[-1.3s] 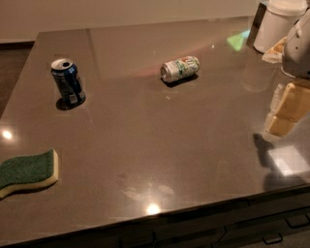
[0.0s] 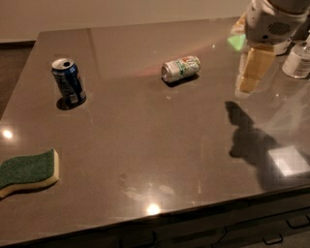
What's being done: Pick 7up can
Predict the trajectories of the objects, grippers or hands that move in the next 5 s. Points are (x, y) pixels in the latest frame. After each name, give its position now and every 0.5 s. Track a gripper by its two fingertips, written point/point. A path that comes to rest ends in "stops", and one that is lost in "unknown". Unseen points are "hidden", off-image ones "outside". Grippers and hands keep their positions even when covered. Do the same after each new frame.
robot gripper: (242, 95)/(242, 71) (232, 83)/(231, 61) (220, 78)/(217, 58) (207, 78)/(204, 58) (197, 79)/(193, 59) (193, 80)/(187, 60) (190, 80)/(184, 61) (191, 82)/(183, 62) (187, 80)/(180, 64) (183, 77)/(178, 65) (183, 75)/(178, 63)

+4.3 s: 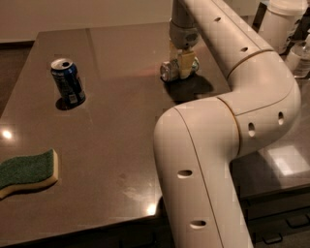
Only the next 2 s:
silver and green 7up can: (180, 69) (180, 67) (180, 65) (174, 58) (164, 50)
robot gripper: (184, 77)/(178, 65) (183, 76)/(178, 64) (183, 74)/(179, 62) (178, 68)/(174, 56) (170, 61)/(166, 48)

